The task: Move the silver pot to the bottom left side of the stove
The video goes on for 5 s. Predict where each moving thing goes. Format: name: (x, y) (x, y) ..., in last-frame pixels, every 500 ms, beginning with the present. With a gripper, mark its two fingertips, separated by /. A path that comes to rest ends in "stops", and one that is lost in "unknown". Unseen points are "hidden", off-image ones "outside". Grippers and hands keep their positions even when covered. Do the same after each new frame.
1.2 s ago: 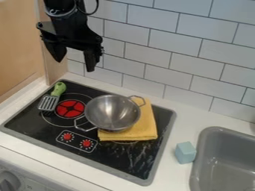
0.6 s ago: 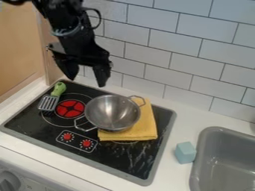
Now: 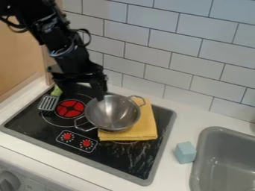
silver pot: (112, 113) (112, 113) (112, 113) (112, 113) (115, 112) (122, 103) (114, 79) (78, 84) (55, 104) (38, 122) (35, 124)
black robot gripper: (71, 95)/(100, 100) (76, 100)/(97, 104) (81, 105)/(94, 107) (85, 110)/(91, 110) (90, 107)/(94, 107) (98, 95)/(102, 94) (87, 72)/(91, 72) (51, 77)/(55, 77) (26, 98)/(31, 97) (9, 115)/(15, 115) (3, 115)/(16, 116)

